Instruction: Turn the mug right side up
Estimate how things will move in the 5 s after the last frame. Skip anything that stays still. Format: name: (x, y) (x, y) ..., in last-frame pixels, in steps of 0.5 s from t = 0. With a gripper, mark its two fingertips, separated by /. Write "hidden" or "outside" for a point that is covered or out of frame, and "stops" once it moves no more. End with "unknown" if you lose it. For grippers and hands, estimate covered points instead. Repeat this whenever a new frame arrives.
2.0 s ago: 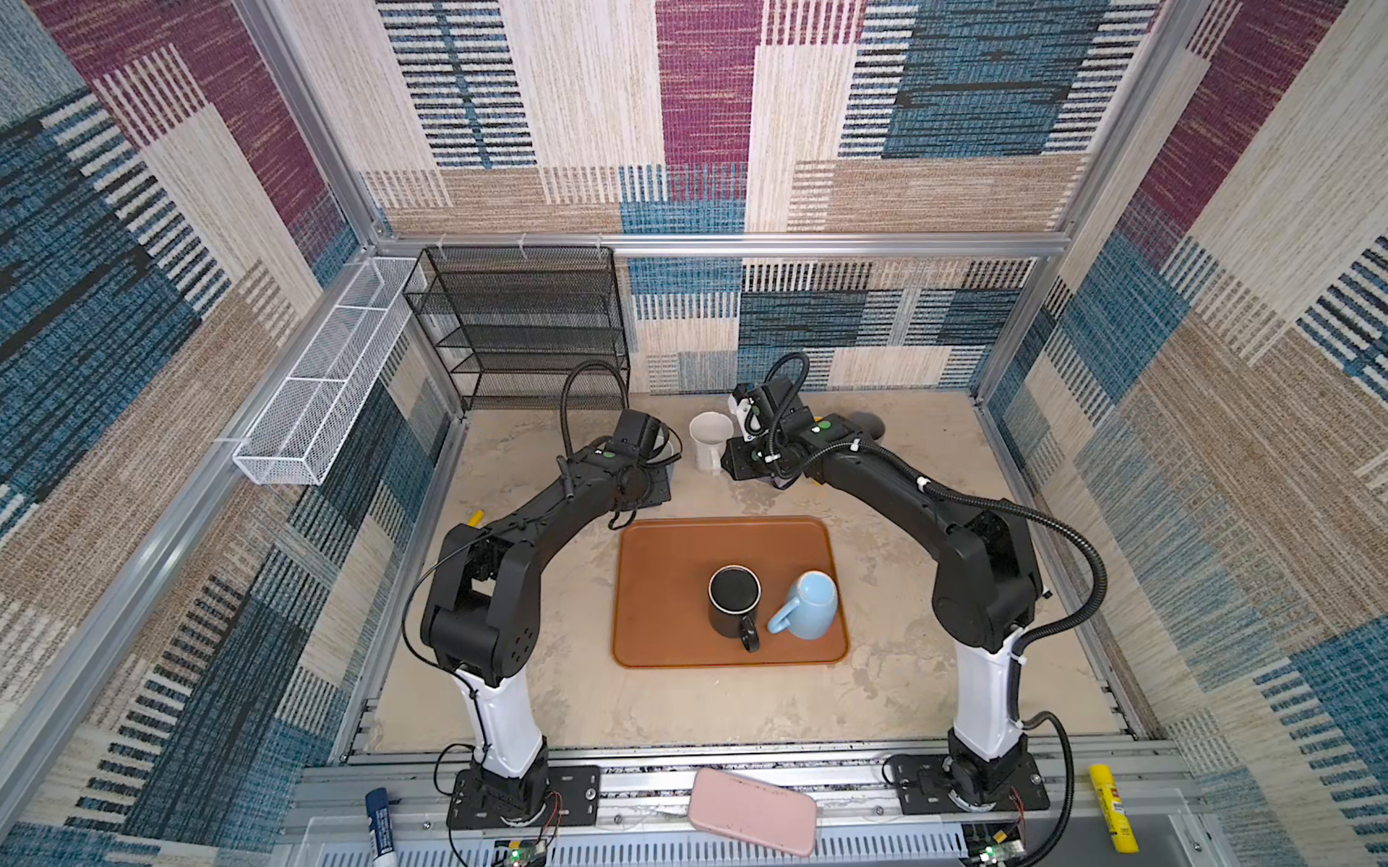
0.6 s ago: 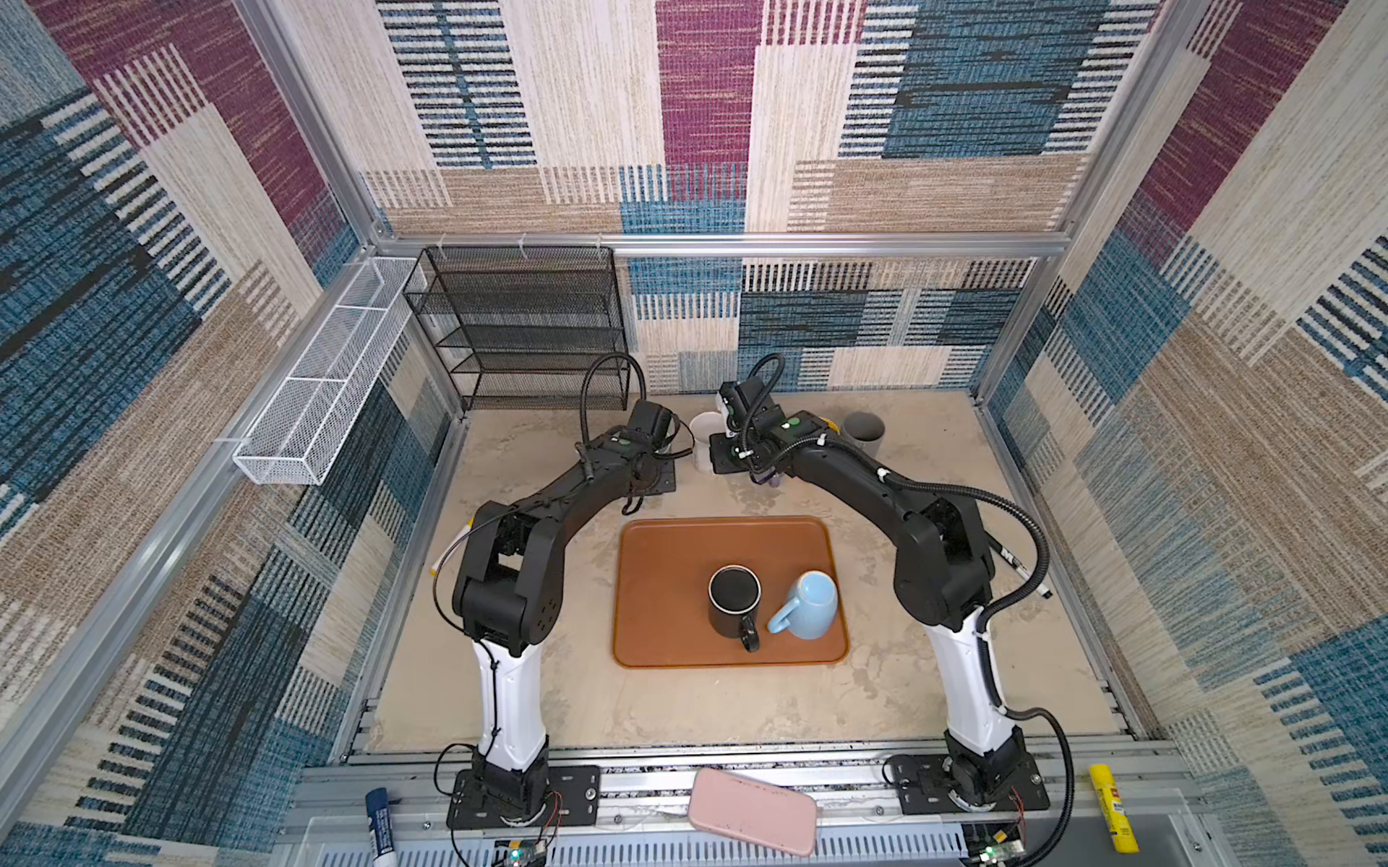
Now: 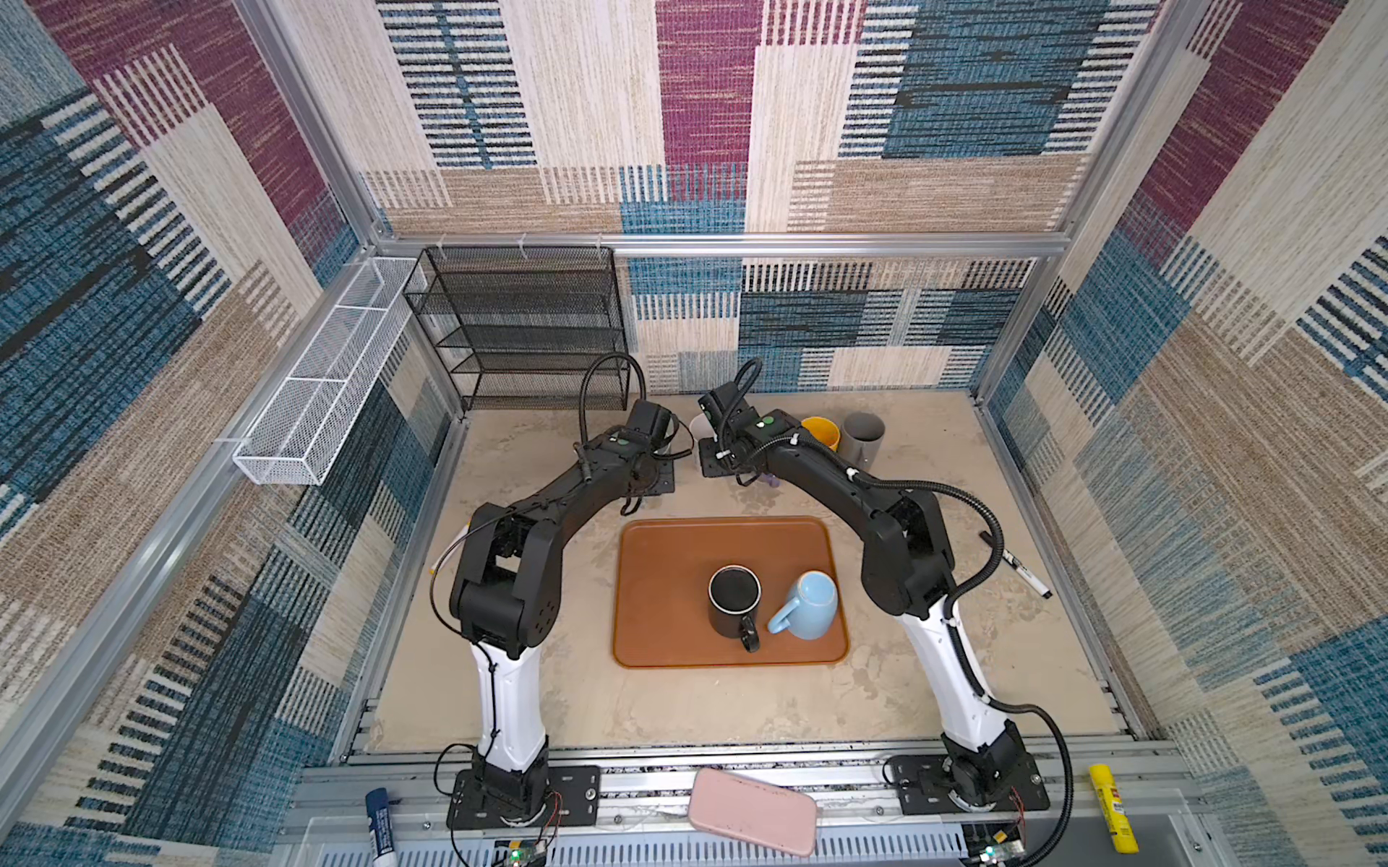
robot's left gripper: (650, 481)/(655, 481) (649, 483)/(654, 483) (649, 484)/(654, 484) (652, 482)/(656, 481) (659, 476)/(663, 475) (676, 474)/(680, 474) (680, 475)/(686, 475) (675, 475)/(690, 474) (672, 469)/(692, 468) (662, 457)/(685, 457) (639, 453)/(665, 452)
robot's right gripper: (710, 462)/(725, 460) (713, 462)/(720, 461) (725, 471)/(733, 471) (719, 471)/(737, 469) (726, 468)/(746, 466) (744, 461)/(763, 460) (748, 463)/(768, 462) (750, 461)/(770, 461) (750, 463)/(772, 462) (759, 468)/(782, 466) (762, 524)/(784, 516)

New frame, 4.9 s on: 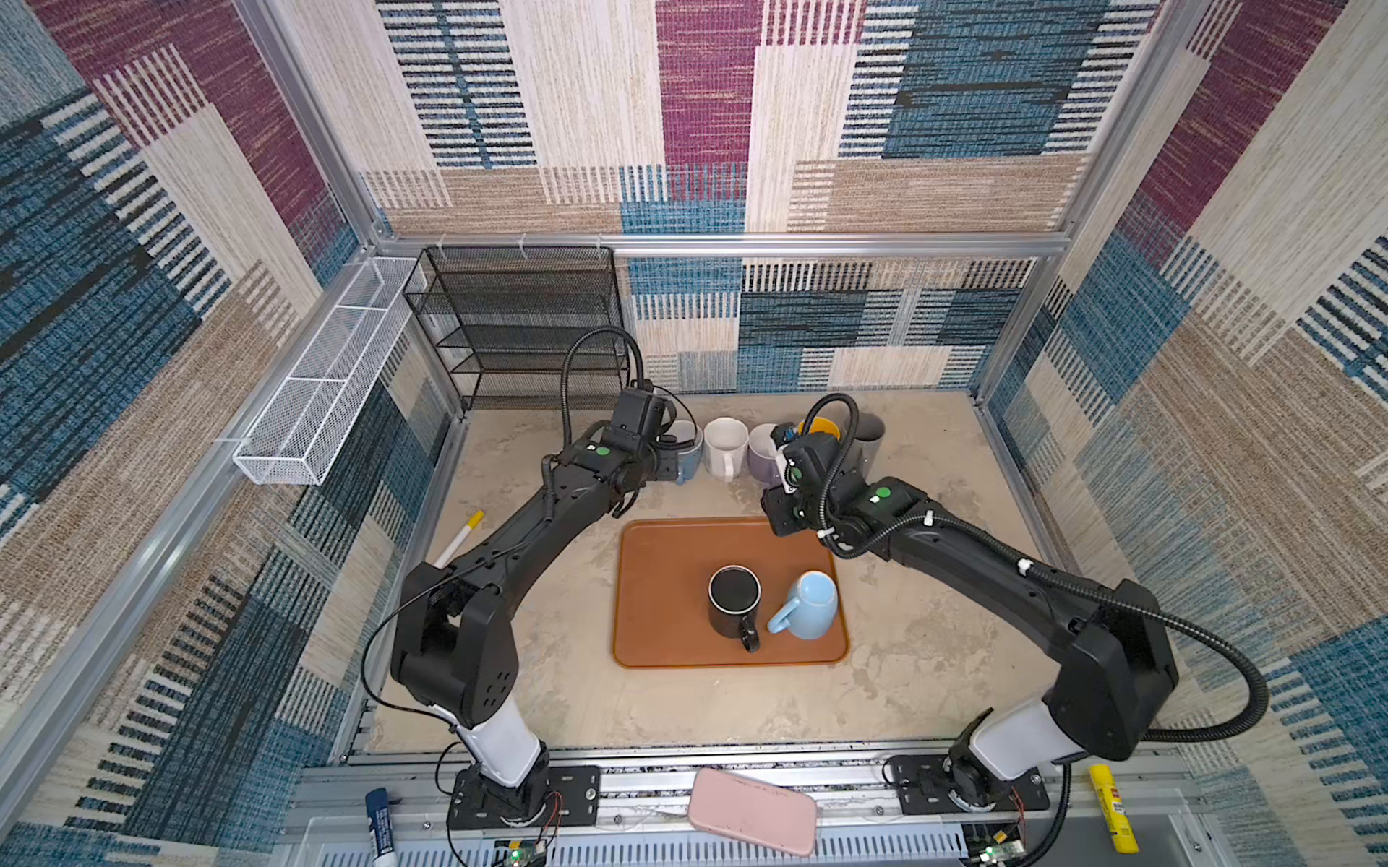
black mug: (735, 603) (735, 603) (735, 603) (716, 566) (711, 550) (710, 543) (711, 541) (706, 532) (701, 510) (701, 465) (701, 428)
robot's left gripper: (645, 453)/(669, 453) (624, 460)/(651, 460) (615, 464)/(642, 463) (601, 468)/(629, 466) (593, 474)/(620, 471) (595, 476)/(621, 473) (596, 476)/(621, 473) (601, 478)/(624, 476) (605, 492)/(623, 488) (605, 485)/(617, 480) (636, 463)/(646, 460)
robot's right gripper: (763, 503)/(786, 496) (749, 597)/(770, 586) (742, 633)/(763, 622) (725, 585)/(744, 576) (722, 559)/(736, 552) (723, 561)/(733, 555) (724, 560)/(731, 555) (718, 546)/(726, 541) (713, 533)/(720, 529) (715, 485)/(721, 484) (717, 453)/(720, 453)

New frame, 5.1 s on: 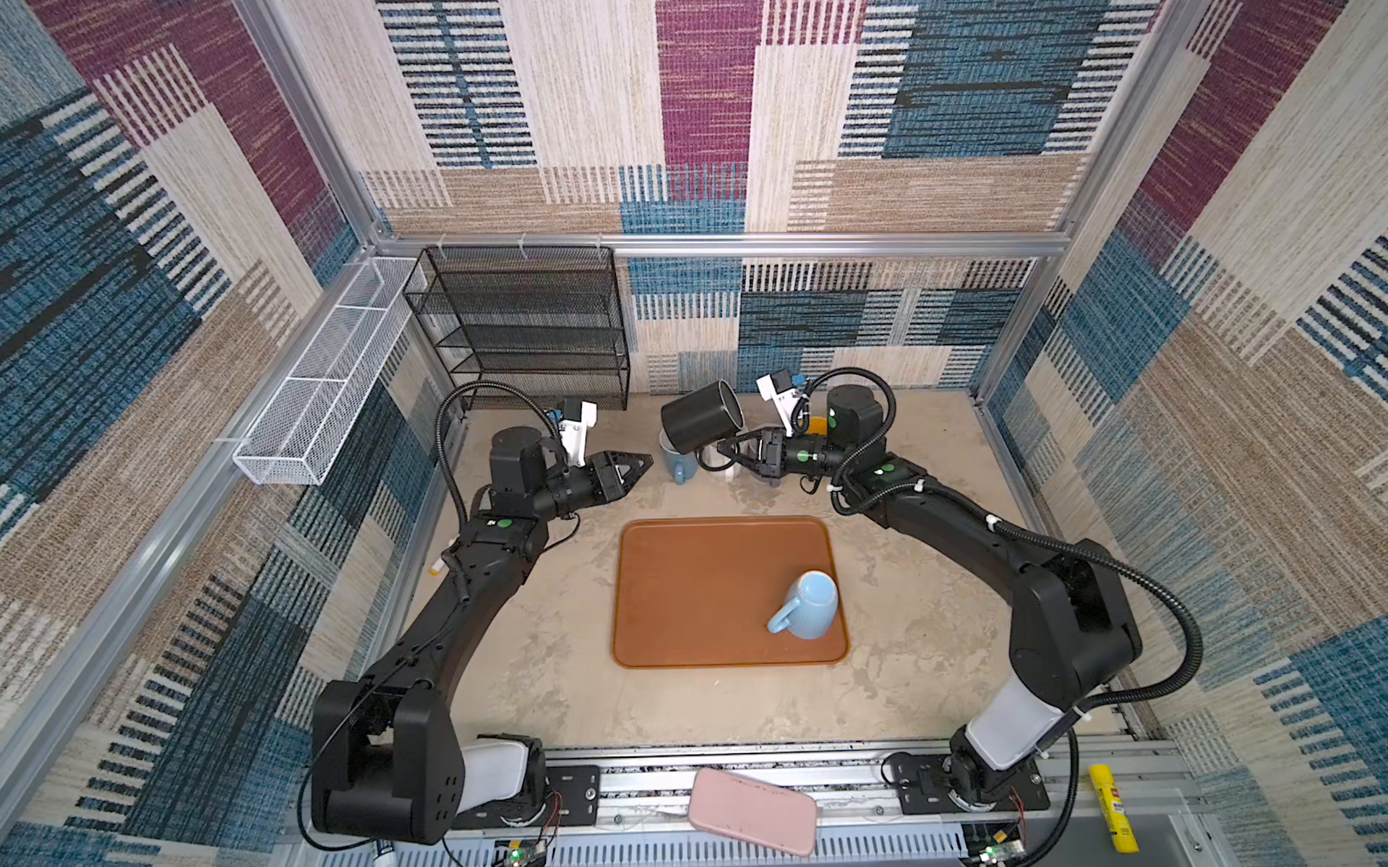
black mug: (703, 420) (696, 405) (694, 401) (687, 396) (685, 392) (685, 388) (687, 385) (687, 381) (687, 388) (670, 399) (635, 433)
robot's left gripper: (640, 463)/(651, 460) (656, 446)/(661, 444) (678, 441)/(683, 442) (688, 430)/(689, 431) (689, 428)/(689, 428) (688, 425)/(689, 425) (689, 420)/(689, 420) (688, 417)/(688, 417) (683, 423)/(685, 422) (665, 433)/(669, 432) (630, 462)/(637, 461)
robot's right gripper: (718, 447)/(721, 446) (715, 435)/(716, 434) (713, 432)/(714, 431) (700, 433)/(701, 431) (695, 434)/(695, 432) (693, 430)/(693, 428) (693, 428)/(693, 426) (690, 442)/(690, 439) (696, 441)/(699, 436) (711, 431)/(718, 426) (730, 415)/(743, 412)

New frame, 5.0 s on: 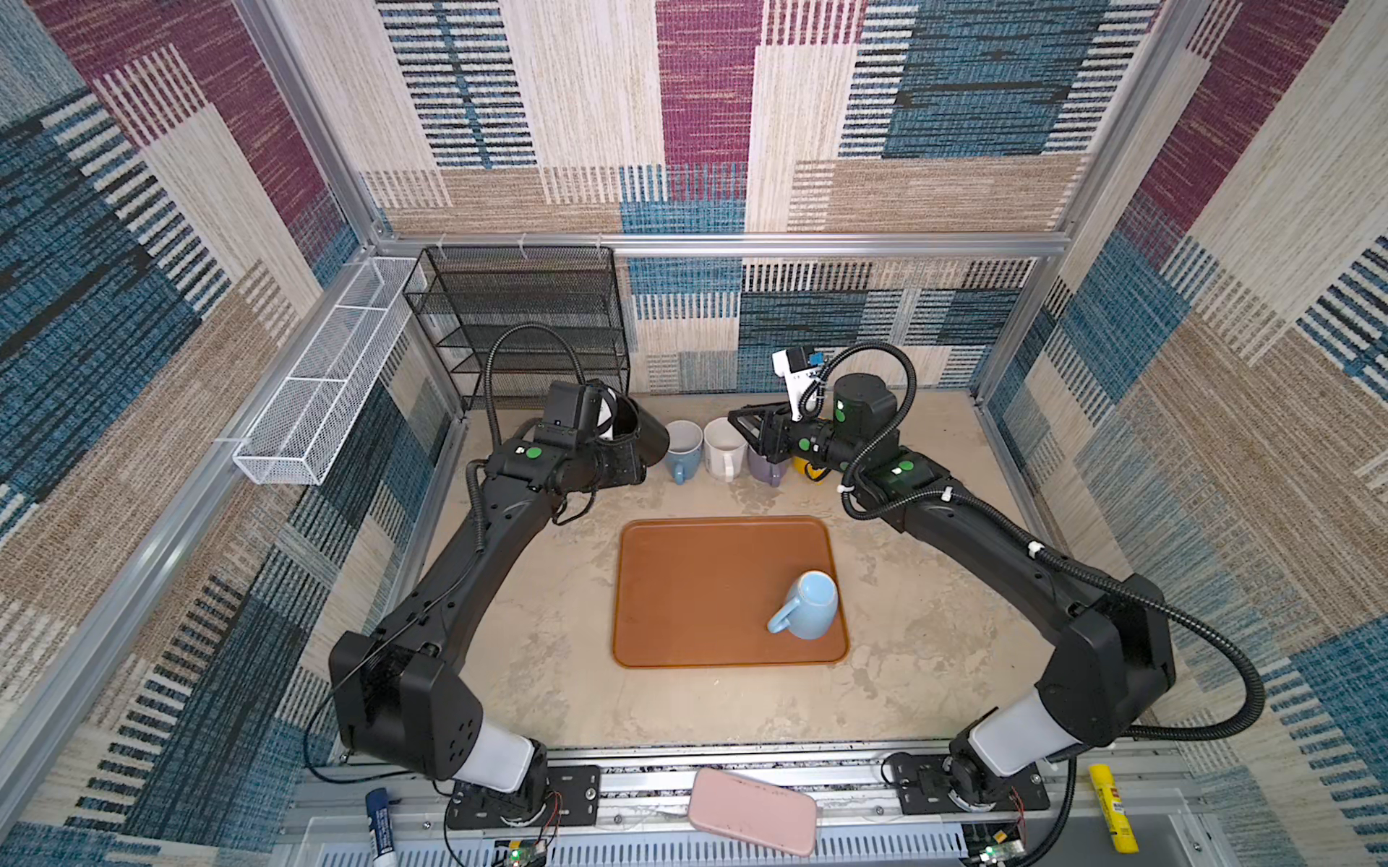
robot's left gripper: (630, 462)/(637, 461) (615, 483)/(621, 482) (616, 481)/(622, 480) (620, 479)/(627, 478) (625, 480)/(631, 479) (628, 476)/(634, 475) (627, 476)/(638, 476) (624, 472)/(639, 472) (613, 462)/(630, 461) (603, 459)/(620, 457) (602, 457)/(619, 455)
robot's right gripper: (730, 415)/(743, 412) (746, 414)/(759, 412) (753, 416)/(766, 413) (761, 417)/(775, 415) (762, 419)/(776, 417) (763, 422)/(777, 420) (763, 423)/(776, 421) (767, 430)/(781, 428) (783, 470)/(799, 469) (807, 543)/(825, 544) (817, 574)/(839, 577)

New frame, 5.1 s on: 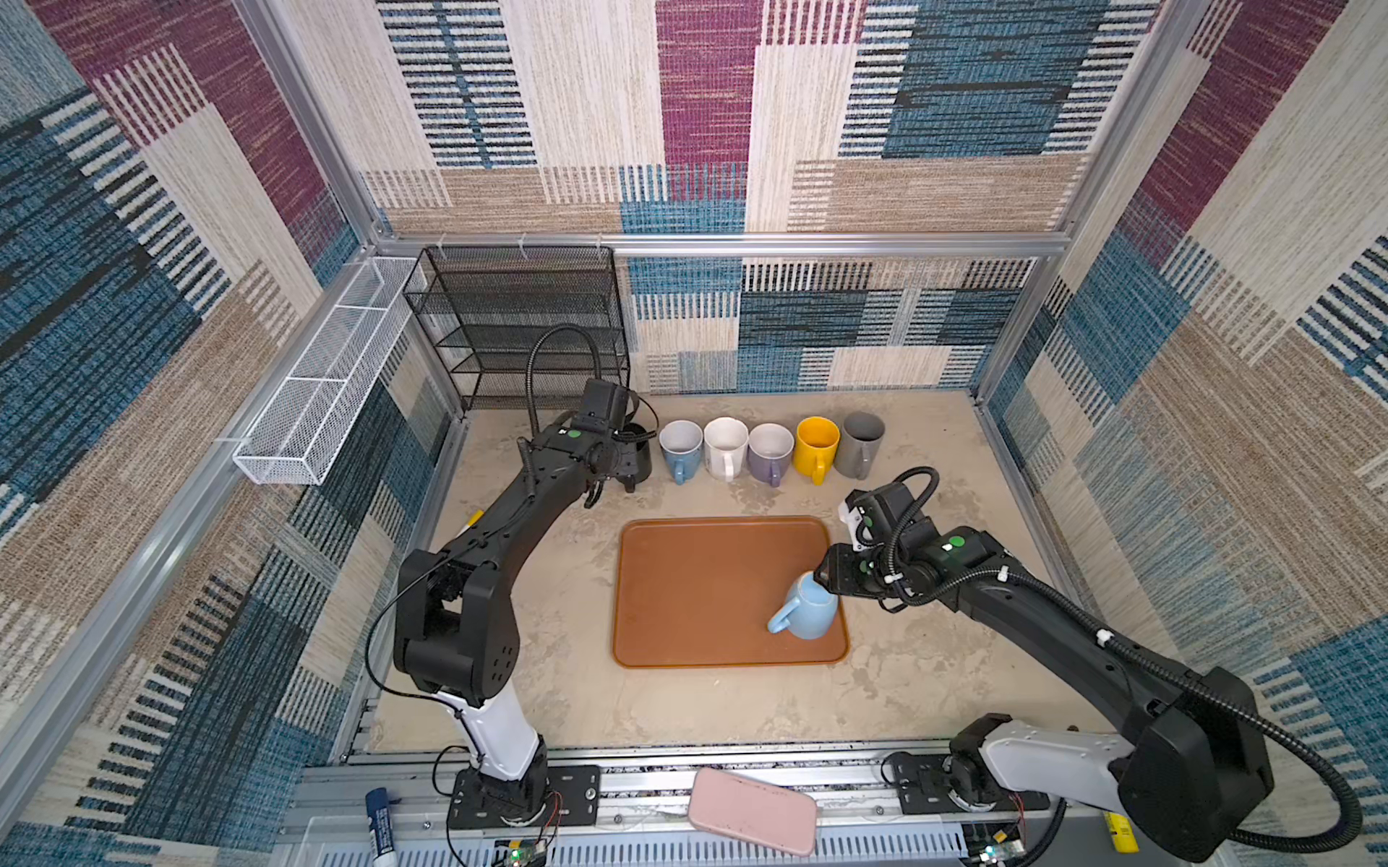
light blue mug: (807, 605) (772, 618) (759, 617) (755, 615) (746, 603) (730, 579) (720, 562) (718, 559) (719, 550) (721, 525) (721, 502)
robot's right gripper: (814, 578)/(836, 581) (756, 577)/(776, 577) (750, 578)/(771, 573) (759, 619)/(782, 610) (744, 617)/(769, 607) (718, 586)/(740, 577) (729, 579)/(742, 573) (727, 580)/(740, 574) (730, 578)/(739, 573) (735, 558)/(741, 555) (729, 531)/(735, 529)

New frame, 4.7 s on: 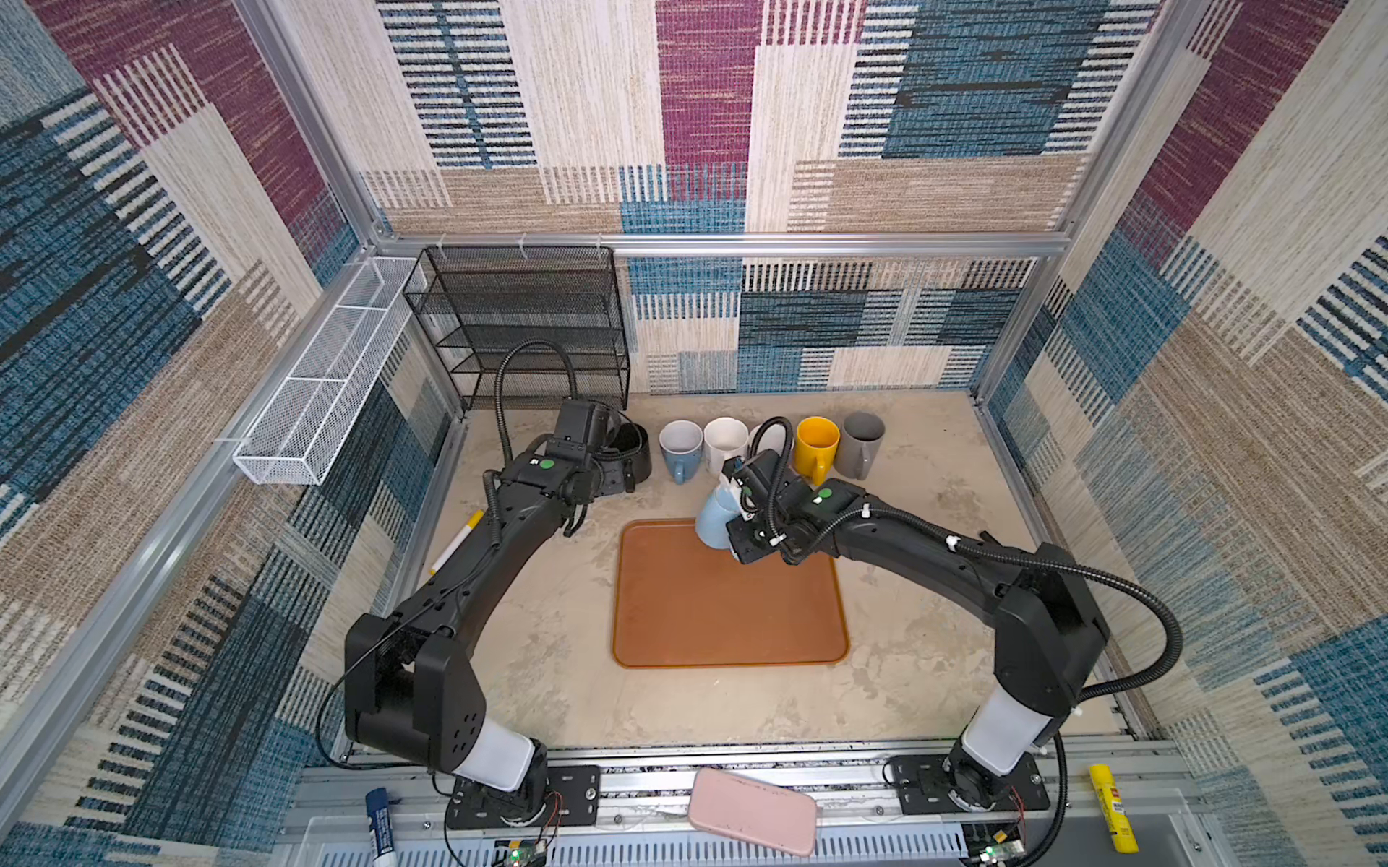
light blue mug: (722, 516) (720, 492) (723, 446) (726, 410) (724, 392) (720, 388) (717, 390) (713, 391) (705, 392) stops
robot's left gripper: (589, 473)/(607, 470) (595, 476)/(613, 473) (600, 464)/(619, 460) (627, 441)/(647, 440) (658, 432)/(673, 434) (674, 433)/(685, 435) (683, 430)/(692, 432) (692, 429)/(699, 431) stops
robot's right gripper: (735, 540)/(741, 537) (728, 517)/(734, 515) (724, 461)/(729, 460) (729, 437)/(733, 436) (731, 418)/(735, 416) (728, 417)/(730, 415) (726, 421)/(727, 418) (720, 426)/(720, 424) (709, 427)/(709, 424) (698, 431)/(697, 428) (695, 429)/(694, 426)

